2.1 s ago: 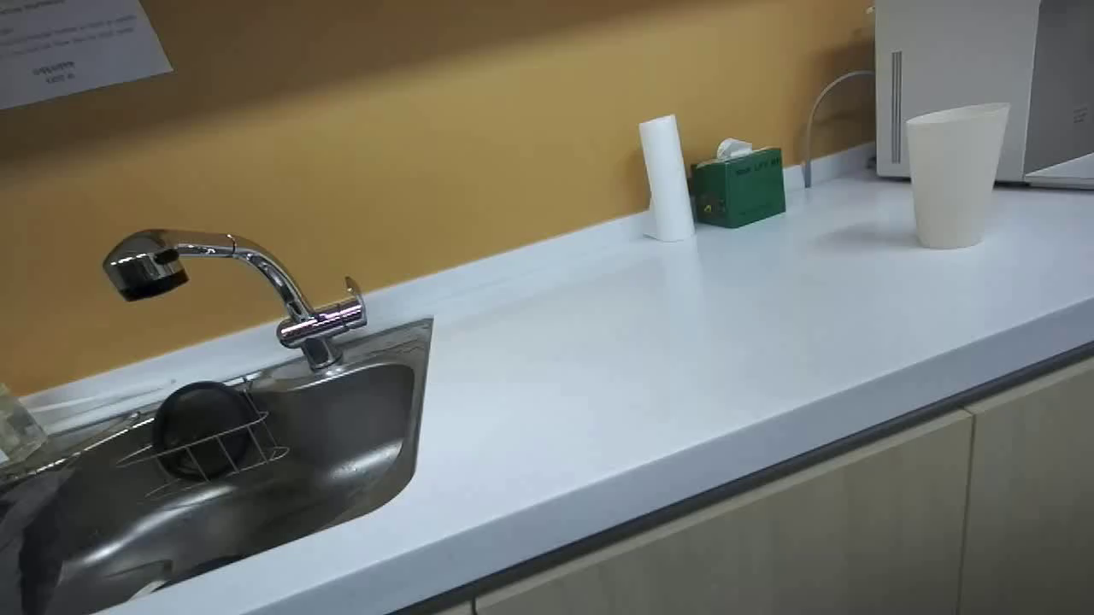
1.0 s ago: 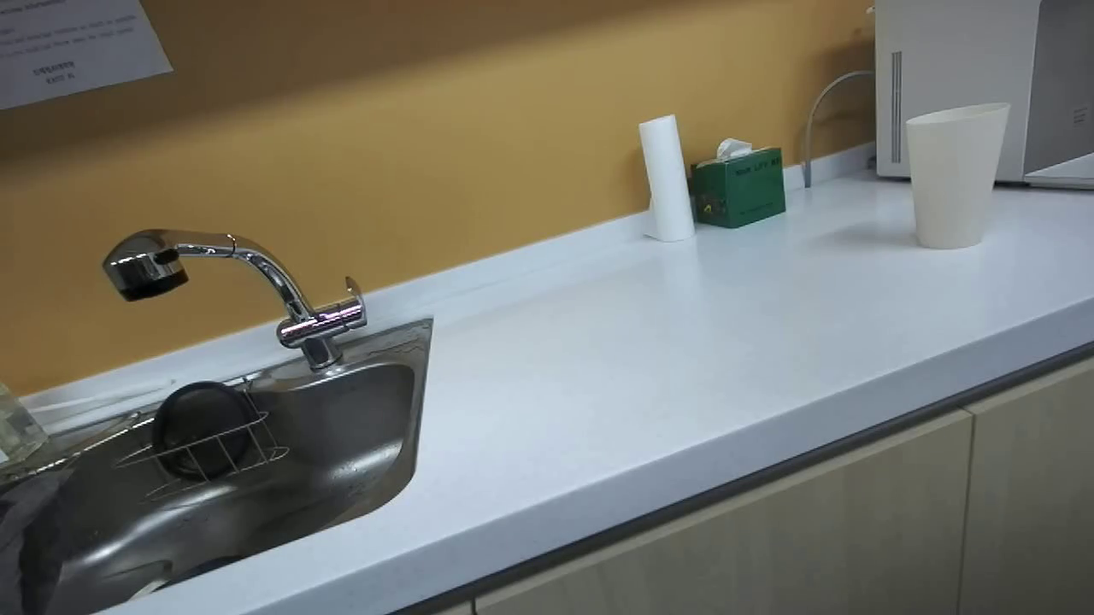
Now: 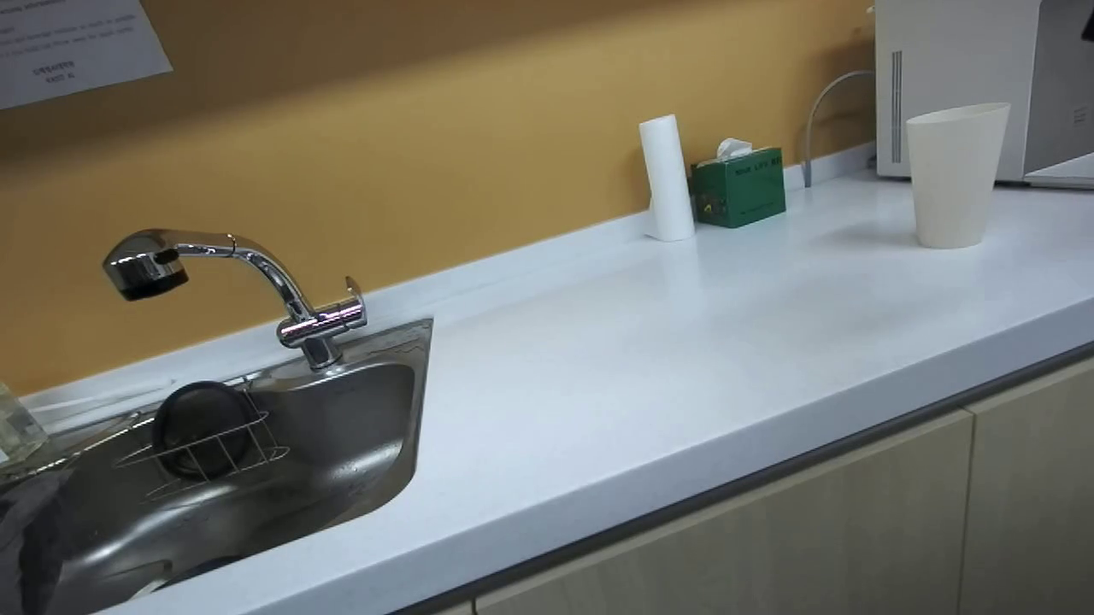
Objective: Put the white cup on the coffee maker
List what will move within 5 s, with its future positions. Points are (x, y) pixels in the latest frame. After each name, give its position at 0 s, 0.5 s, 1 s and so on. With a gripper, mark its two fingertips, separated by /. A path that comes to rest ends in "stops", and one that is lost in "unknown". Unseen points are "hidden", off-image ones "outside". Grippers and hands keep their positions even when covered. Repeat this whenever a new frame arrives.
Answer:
black robot gripper: outside outside (1092, 89)/(1055, 56) (1076, 155)/(1030, 126) (1053, 181)/(1009, 151) (1004, 170)/(973, 141) (967, 167)/(946, 139) (956, 166)/(937, 139) (942, 158)/(928, 133) (925, 177)/(913, 155) (908, 186)/(896, 170)

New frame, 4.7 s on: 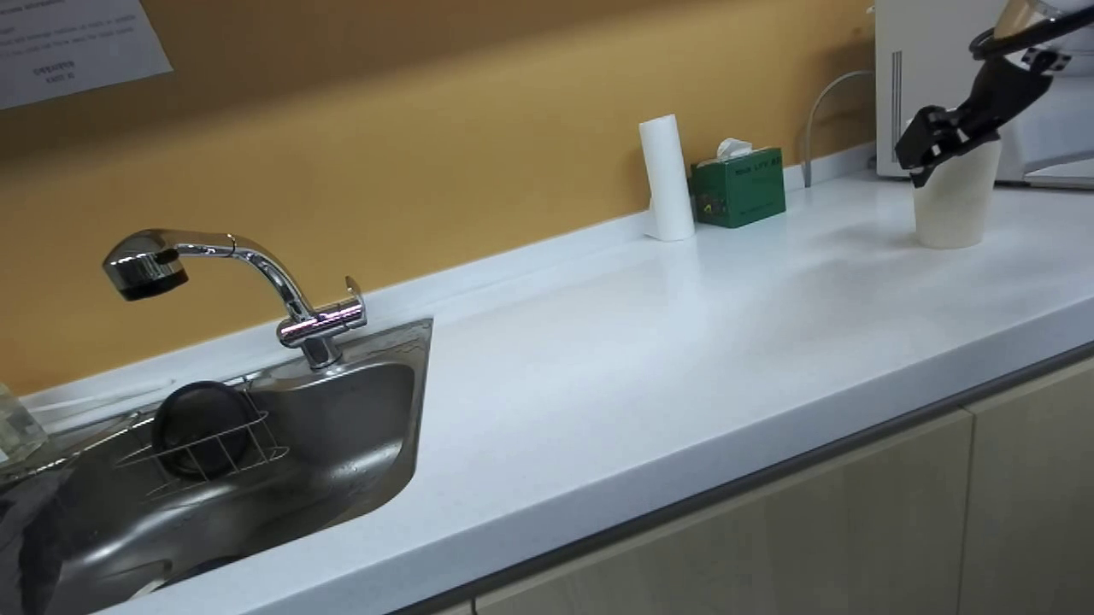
white cup: (955, 174) (932, 177) (930, 173) (965, 137) (1022, 106) (1064, 93) hidden hidden hidden hidden hidden
black robot gripper: (918, 186)/(906, 166) (903, 186)/(891, 172) (905, 180)/(893, 168) (938, 145)/(924, 133) (991, 114)/(976, 101) (1033, 100)/(1014, 90) (1065, 101)/(1048, 90) (1092, 103)/(1079, 91) outside outside outside

